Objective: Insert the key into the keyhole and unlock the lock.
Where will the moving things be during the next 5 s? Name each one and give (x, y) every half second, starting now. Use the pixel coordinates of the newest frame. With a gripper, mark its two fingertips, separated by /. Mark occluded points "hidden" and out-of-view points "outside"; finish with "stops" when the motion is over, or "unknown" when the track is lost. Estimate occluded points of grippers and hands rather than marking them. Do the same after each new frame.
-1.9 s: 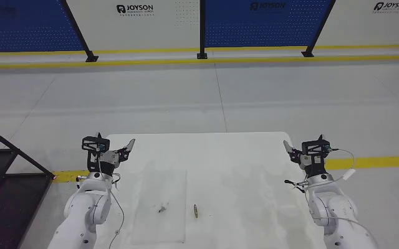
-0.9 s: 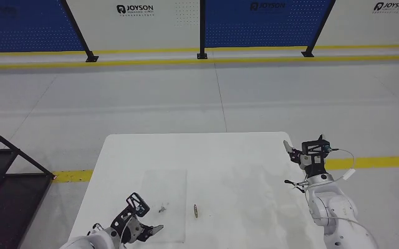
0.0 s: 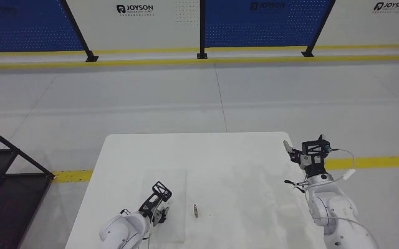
small silver key: (162, 209) hidden hidden hidden (148, 200) (148, 200) (148, 200) (148, 200) (148, 200) (148, 200) (150, 197)
robot's left gripper: (160, 200)/(171, 210) (161, 202)/(170, 210) (164, 202)/(165, 203) (164, 198)/(164, 198) (154, 197)/(154, 197) (150, 196)/(150, 197) stops
robot's right gripper: (281, 142)/(321, 137) (281, 142)/(321, 137) (281, 142)/(321, 137) (281, 142)/(321, 137) (270, 148)/(308, 138) (218, 215)/(236, 180) (194, 240)/(206, 200) (190, 232)/(207, 196) (187, 222)/(207, 192) (190, 214)/(198, 202) (191, 205)/(192, 204)

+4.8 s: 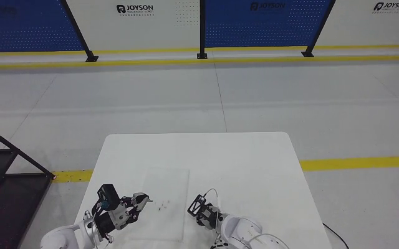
small silver key: (148, 200) (153, 193) (161, 187) (168, 182) (169, 179) (169, 179) (173, 177) (181, 178) (186, 178) (192, 177) (195, 177)
brass padlock: hidden hidden (200, 198) (203, 194) (206, 190) (206, 189) (209, 180) (211, 176) stops
robot's left gripper: (150, 196)/(150, 197) (152, 190)/(153, 190) (161, 182)/(161, 182) (165, 176)/(166, 177) (164, 174)/(164, 174) (164, 173)/(164, 174) (165, 172)/(165, 172) (175, 173)/(175, 173) (179, 174)/(179, 174) (184, 172)/(184, 173) (188, 173)/(188, 173)
robot's right gripper: (193, 208)/(193, 207) (194, 196)/(195, 196) (198, 199)/(198, 198) (202, 190)/(202, 189) (202, 189)/(202, 188) (202, 188)/(202, 187) (207, 177)/(207, 176) (207, 171)/(207, 170) stops

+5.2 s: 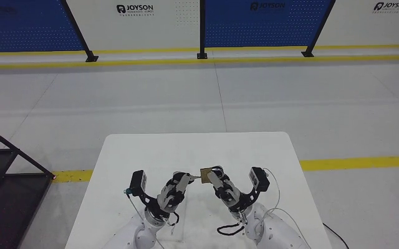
robot's left gripper: (189, 173)/(189, 173) (191, 174)/(191, 174) (184, 164)/(187, 188) (191, 170)/(193, 181) (193, 175)/(194, 175) (193, 175)/(193, 175) (194, 178)/(194, 178) (193, 179)/(194, 180) (194, 182)/(195, 182) (194, 184)/(195, 185) (195, 186)/(195, 186)

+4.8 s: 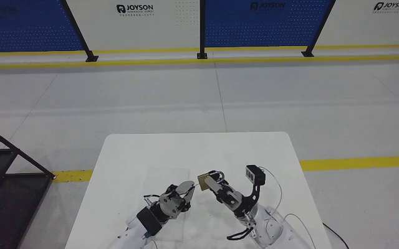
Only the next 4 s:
small silver key: (199, 184) (199, 186) (200, 186) (200, 184) (182, 190) (173, 197) (171, 202) (172, 199) (175, 200)
brass padlock: (209, 180) (209, 181) (210, 181) (209, 179) (187, 185) (176, 191) (173, 196) (175, 194) (178, 194)
robot's left gripper: (194, 185)/(195, 186) (196, 187)/(197, 187) (198, 189)/(198, 190) (177, 179)/(196, 212) (139, 177)/(146, 218) (120, 169)/(132, 202) stops
robot's right gripper: (204, 177)/(204, 176) (203, 179)/(203, 178) (204, 180)/(203, 179) (209, 171)/(209, 171) (179, 180)/(179, 179) (171, 196)/(171, 195) (164, 202)/(172, 195) (157, 206)/(178, 184) (170, 232)/(180, 196)

